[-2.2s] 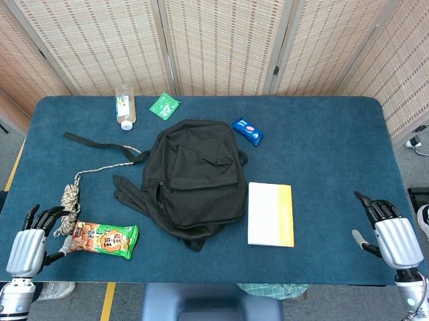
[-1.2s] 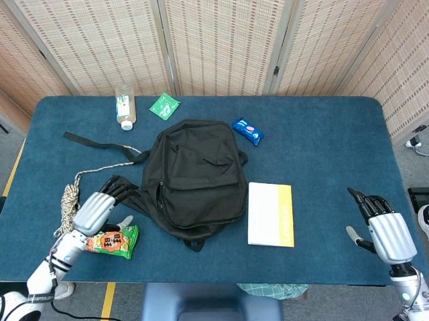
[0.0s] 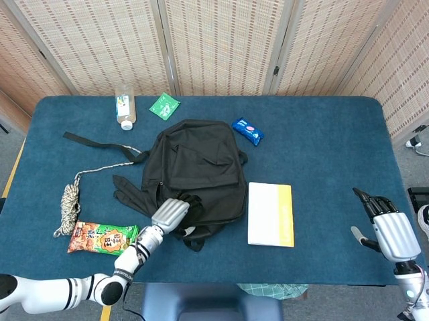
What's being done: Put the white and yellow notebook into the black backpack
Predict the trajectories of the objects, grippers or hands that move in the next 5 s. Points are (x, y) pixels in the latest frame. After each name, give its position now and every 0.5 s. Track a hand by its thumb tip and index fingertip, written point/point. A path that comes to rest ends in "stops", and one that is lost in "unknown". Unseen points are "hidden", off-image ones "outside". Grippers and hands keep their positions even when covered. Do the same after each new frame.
white and yellow notebook: (271, 215) (271, 215) (271, 215) (271, 215) (271, 215) (271, 215) (270, 214) (268, 213) (260, 210) (245, 207) (240, 208)
left robot hand: (194, 228)/(200, 212) (188, 215)/(191, 206) (182, 196)/(184, 188) (172, 183)/(174, 175) (170, 183)/(172, 176) (170, 184)/(172, 177) (169, 185)/(171, 177) (168, 185)/(170, 177) stops
right robot hand: (352, 227)/(353, 188) (351, 228)/(353, 189) (338, 233)/(332, 195) (315, 227)/(298, 198) (302, 228)/(280, 204) (295, 228)/(273, 205) (292, 226)/(271, 204) (289, 224)/(268, 203) (282, 222)/(265, 202) (266, 218)/(251, 199) (257, 223)/(239, 207)

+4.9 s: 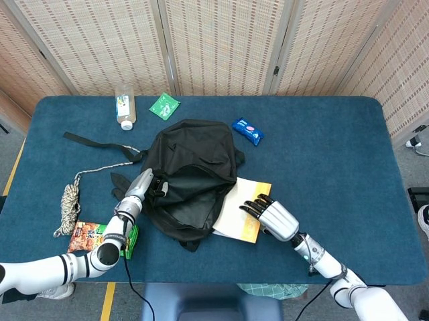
white and yellow notebook: (241, 209) (239, 207) (238, 207) (240, 208) (247, 214) (229, 217) (196, 216) (195, 215) (200, 210) (195, 199) (189, 189)
left robot hand: (166, 183)/(168, 176) (166, 182)/(168, 175) (166, 182)/(168, 175) (166, 179)/(167, 172) (166, 172)/(168, 166) (167, 169)/(168, 163) (167, 167)/(168, 161) (165, 166)/(165, 160) (164, 169)/(165, 163) stops
right robot hand: (257, 223)/(239, 207) (256, 221)/(242, 208) (255, 220)/(245, 211) (255, 220)/(247, 211) (263, 222)/(256, 213) (246, 221)/(240, 212) (211, 219)/(205, 210) (210, 222)/(202, 213) (216, 217)/(209, 208) (209, 208)/(201, 195) (200, 200)/(193, 189)

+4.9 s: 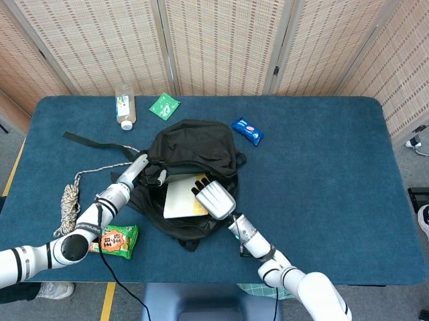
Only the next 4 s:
white and yellow notebook: (188, 190) (194, 183) (192, 179) (191, 179) (192, 179) (192, 179) hidden hidden hidden
left robot hand: (164, 171)/(166, 164) (164, 171)/(166, 165) (164, 172)/(166, 165) (164, 172)/(166, 165) (166, 178)/(167, 165) (169, 191)/(167, 160) (153, 194)/(152, 160) (117, 194)/(117, 167) (78, 209)/(76, 187)
right robot hand: (200, 202)/(192, 190) (203, 195)/(197, 183) (202, 193)/(195, 181) (203, 200)/(188, 180) (227, 211)/(208, 189) (273, 221)/(250, 192) (303, 217)/(286, 183) (322, 221)/(310, 185) (342, 229)/(337, 190)

